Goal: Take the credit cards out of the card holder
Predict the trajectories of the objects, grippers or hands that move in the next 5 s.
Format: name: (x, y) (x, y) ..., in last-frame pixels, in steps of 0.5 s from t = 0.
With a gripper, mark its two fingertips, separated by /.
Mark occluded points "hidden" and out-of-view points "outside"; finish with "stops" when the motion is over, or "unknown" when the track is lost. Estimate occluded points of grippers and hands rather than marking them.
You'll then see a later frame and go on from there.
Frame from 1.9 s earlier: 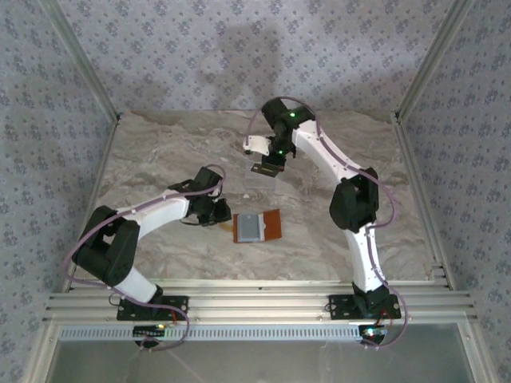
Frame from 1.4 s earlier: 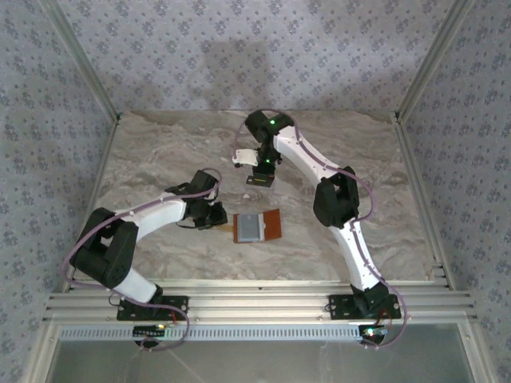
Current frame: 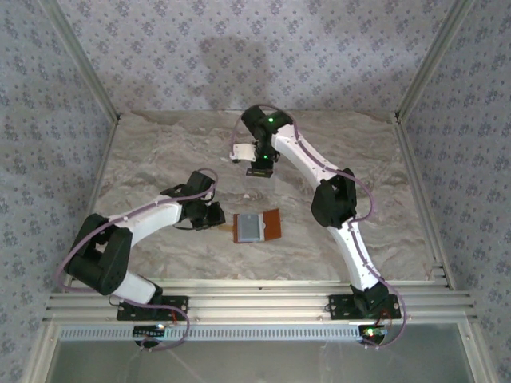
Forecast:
robot's left gripper: (218, 223)/(222, 221) (218, 222)/(222, 221) (218, 223)/(221, 221) (217, 224)/(221, 222) (218, 220)/(222, 219) (217, 210)/(221, 208) (211, 204)/(215, 203) (198, 208)/(204, 204) stops
robot's right gripper: (259, 170)/(259, 170) (259, 177)/(259, 176) (261, 182)/(261, 179) (260, 178)/(260, 173) (261, 170)/(262, 164) (268, 180)/(273, 177) (248, 207)/(255, 207) (237, 221)/(246, 222) (233, 224)/(243, 224) (238, 226)/(248, 226) (249, 225)/(261, 224)

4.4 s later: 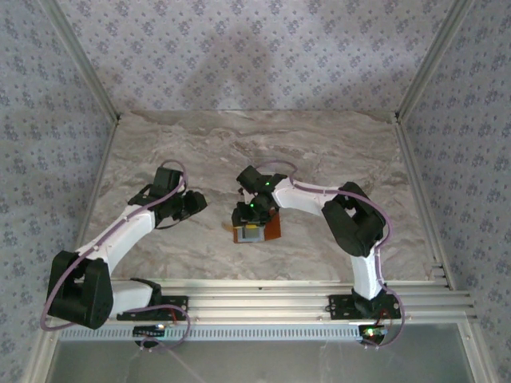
robot's left gripper: (198, 208)/(204, 204) (199, 207)/(205, 203) (202, 206)/(209, 203) (227, 203)/(234, 201) (237, 217)/(244, 215) (237, 222)/(243, 221) (236, 226)/(241, 225) stops
robot's right gripper: (237, 226)/(247, 226) (246, 226)/(258, 225) (259, 224)/(271, 221) (271, 222)/(283, 219) (275, 230)/(282, 229) (277, 226)/(287, 226) (270, 220)/(278, 221) (256, 218)/(262, 220) (254, 221)/(259, 222) stops

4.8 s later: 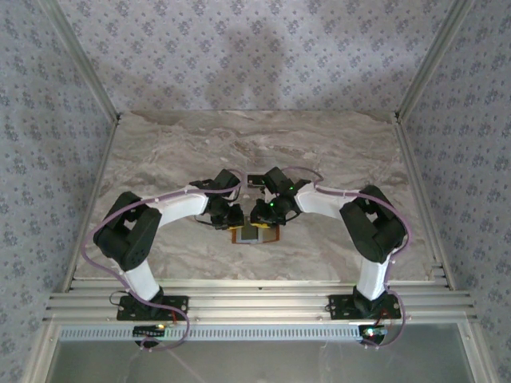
black credit card: (249, 228) (249, 228) (250, 228) (253, 228) (254, 228) (254, 228) (253, 228) (252, 228) (252, 227) (256, 227) (263, 225)
robot's right gripper: (253, 223)/(258, 225) (252, 224)/(257, 226) (256, 225)/(261, 226) (260, 220)/(265, 221) (263, 223)/(268, 224) (261, 222)/(266, 224) (259, 225)/(264, 227) (258, 225)/(261, 226) (257, 224)/(259, 225) (259, 223)/(260, 223) (270, 221)/(271, 221)

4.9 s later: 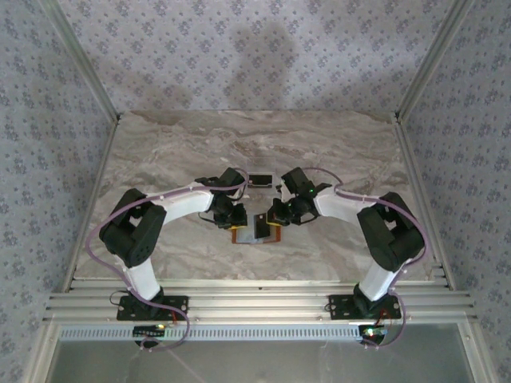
black credit card: (262, 226) (268, 219) (273, 207) (273, 187) (270, 176) (264, 174) (262, 179) (260, 177) stops
robot's left gripper: (238, 227)/(243, 226) (238, 227)/(243, 226) (239, 223)/(244, 222) (231, 224)/(236, 222) (227, 224)/(233, 222) (226, 225)/(231, 223) (224, 226)/(230, 225) (224, 226)/(229, 225) (224, 227)/(229, 225) (226, 225)/(231, 223) (233, 225)/(238, 224)
robot's right gripper: (269, 221)/(269, 222) (275, 220)/(275, 220) (277, 204)/(278, 204) (274, 180)/(274, 179) (270, 173)/(270, 172) (264, 170)/(264, 170) (261, 176)/(261, 175) (258, 180)/(259, 175) (258, 174)/(259, 167) (259, 170)/(262, 163) (267, 184)/(272, 182)

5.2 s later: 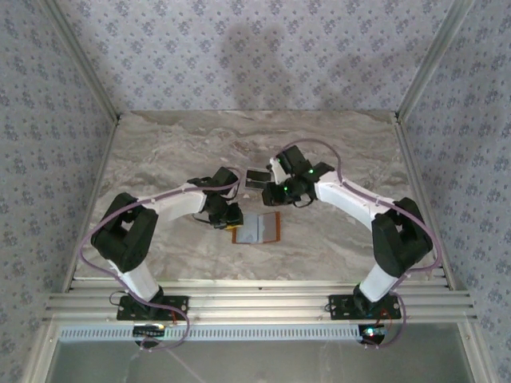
brown leather card holder: (256, 228) (256, 228) (256, 228) (256, 228) (265, 228) (273, 228) (280, 228) (278, 228) (268, 225) stops
robot's left gripper: (234, 226)/(240, 225) (231, 227)/(236, 226) (222, 226)/(226, 224) (222, 227)/(227, 225) (222, 226)/(227, 225) (224, 225)/(229, 224) (225, 224)/(229, 222) (236, 221)/(241, 219) (238, 219)/(243, 217) (244, 220)/(247, 219) (244, 220)/(246, 220)
robot's right gripper: (265, 201)/(270, 200) (253, 221)/(258, 221) (236, 221)/(243, 221) (238, 226)/(247, 226) (249, 227)/(259, 226) (260, 228)/(273, 225) (267, 223)/(282, 220) (273, 228)/(288, 229) (260, 222)/(273, 224) (262, 217)/(274, 218) (254, 219)/(264, 221)

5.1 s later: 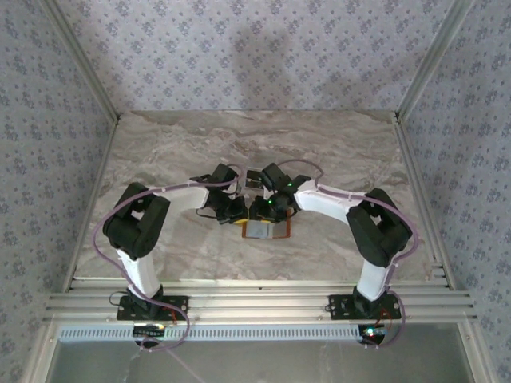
robot's right gripper: (253, 219)/(262, 220) (250, 221)/(258, 222) (255, 221)/(264, 222) (261, 221)/(273, 220) (253, 219)/(256, 219) (251, 220)/(254, 221) (254, 221)/(261, 222) (263, 223)/(274, 223) (272, 221)/(284, 220) (280, 223)/(291, 223) (278, 217)/(288, 217)

